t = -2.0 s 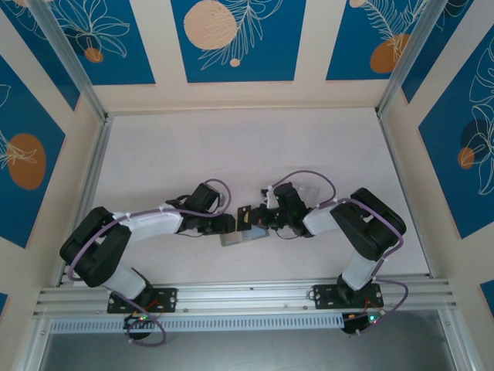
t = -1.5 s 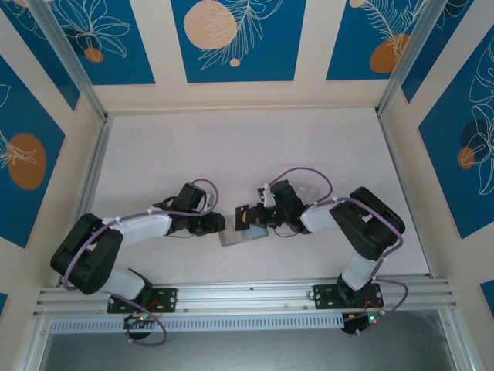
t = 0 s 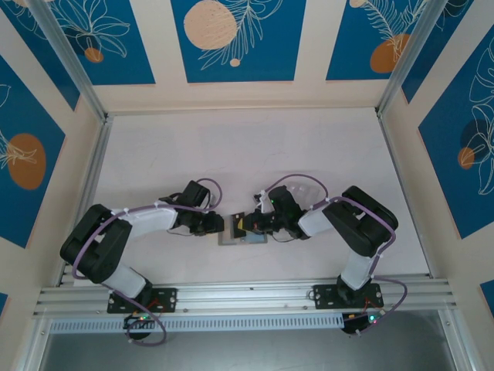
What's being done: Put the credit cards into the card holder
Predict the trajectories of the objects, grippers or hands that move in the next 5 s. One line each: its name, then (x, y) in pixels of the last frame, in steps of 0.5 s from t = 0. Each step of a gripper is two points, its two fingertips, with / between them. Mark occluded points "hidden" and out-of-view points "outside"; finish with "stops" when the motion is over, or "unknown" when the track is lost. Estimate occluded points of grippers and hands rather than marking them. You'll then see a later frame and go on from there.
robot's right gripper: (240, 227)/(240, 227) (235, 227)/(235, 227) (239, 230)/(239, 230) (240, 231)/(241, 231) (243, 231)/(244, 231) (240, 229)/(241, 229) (236, 232)/(236, 232) (238, 232)/(238, 232) (237, 231)/(237, 232) (235, 232)/(237, 233) (243, 236)/(250, 239)

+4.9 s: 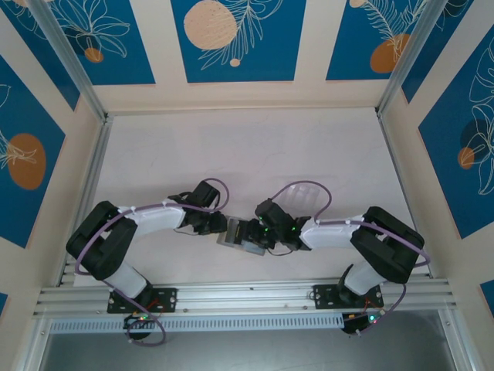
grey card holder: (243, 235) (243, 235) (243, 235) (243, 235) (243, 236) (243, 236) (240, 232) (236, 230) (235, 230) (233, 229) (231, 227)
robot's left gripper: (219, 232)/(225, 231) (219, 232)/(225, 231) (219, 232)/(225, 232) (218, 233)/(225, 232) (219, 232)/(225, 231) (219, 232)/(225, 231) (222, 231)/(228, 230) (221, 230)/(230, 227) (187, 237)/(200, 232) (206, 219)/(219, 219) (217, 228)/(224, 229)
robot's right gripper: (240, 234)/(249, 238) (249, 239)/(249, 239) (243, 238)/(244, 238) (245, 225)/(259, 225) (261, 242)/(276, 240) (275, 240)/(275, 240) (261, 221)/(261, 221) (229, 221)/(229, 221) (212, 222)/(226, 222) (242, 224)/(245, 225) (231, 227)/(235, 228)

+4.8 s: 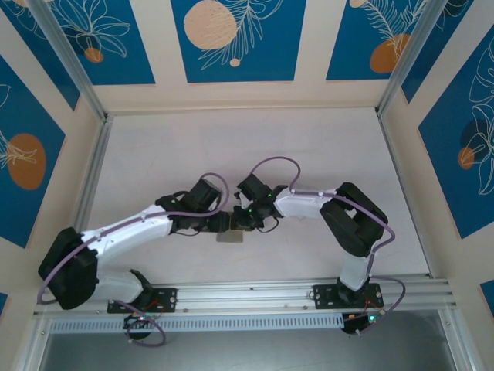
grey card holder: (230, 227) (232, 226) (233, 225) (233, 225) (232, 224) (240, 222) (275, 220) (260, 233) (257, 234) stops
robot's left gripper: (217, 224)/(226, 224) (211, 232)/(216, 232) (211, 233)/(216, 233) (213, 222)/(218, 222) (216, 226)/(221, 226) (216, 226)/(222, 226) (201, 225)/(213, 225) (182, 224)/(195, 222) (220, 218)/(227, 218) (250, 223)/(255, 223) (249, 229)/(254, 230)
robot's right gripper: (232, 228)/(235, 228) (231, 225)/(241, 226) (237, 224)/(252, 226) (238, 223)/(251, 226) (236, 223)/(251, 226) (235, 221)/(235, 222) (288, 213)/(289, 213) (237, 236)/(250, 230) (261, 226)/(275, 222) (267, 224)/(276, 223) (269, 227)/(272, 227)

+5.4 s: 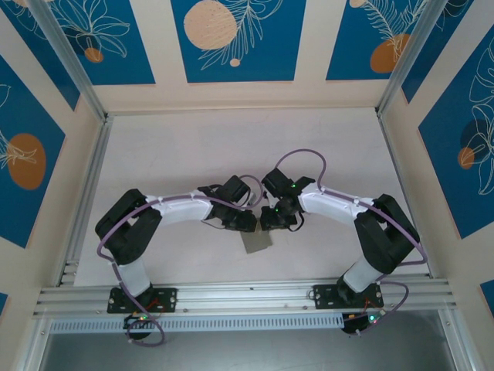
robot's right gripper: (265, 228)/(272, 227) (267, 229)/(270, 228) (266, 229)/(268, 228) (266, 228)/(267, 228) (261, 231)/(261, 231) (260, 230)/(261, 230) (261, 229)/(261, 229) (260, 230)/(261, 230) stops

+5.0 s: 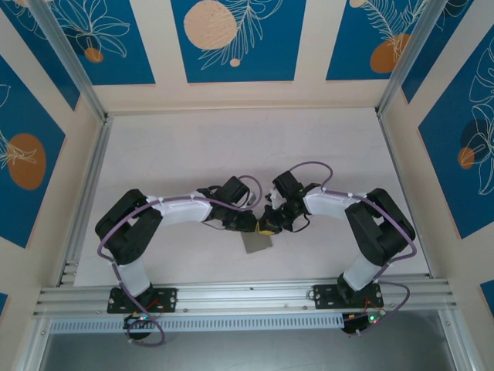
grey card holder: (255, 235) (255, 236) (256, 236) (257, 236) (258, 236) (257, 236) (256, 237) (254, 238) (243, 241) (240, 233) (240, 232)
robot's left gripper: (251, 229)/(255, 230) (252, 229)/(256, 229) (253, 229)/(257, 229) (257, 228)/(261, 228) (257, 228)/(261, 228) (258, 228)/(261, 228) (258, 228)/(261, 228) (255, 228)/(258, 229) (238, 228)/(243, 227) (210, 196)/(222, 193) (166, 192)/(191, 189)
robot's right gripper: (260, 233)/(260, 233) (260, 235)/(261, 235) (261, 235)/(261, 235) (264, 235)/(264, 235) (262, 234)/(262, 235) (261, 236)/(261, 236) (260, 237)/(261, 237) (258, 239)/(259, 239) (245, 242)/(246, 242) (240, 226)/(245, 227) (241, 188)/(266, 185)

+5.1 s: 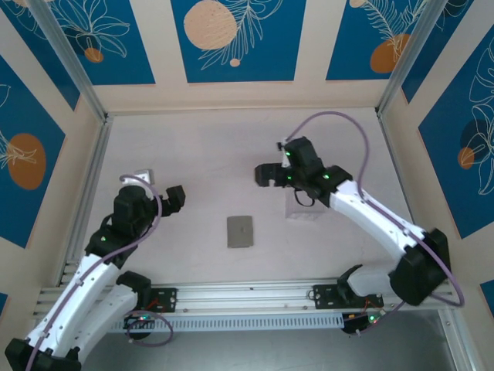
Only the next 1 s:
robot's left gripper: (151, 192)/(179, 187) (131, 191)/(160, 186) (138, 179)/(166, 177)
robot's right gripper: (259, 174)/(286, 172) (319, 174)/(346, 177) (317, 170)/(342, 172)

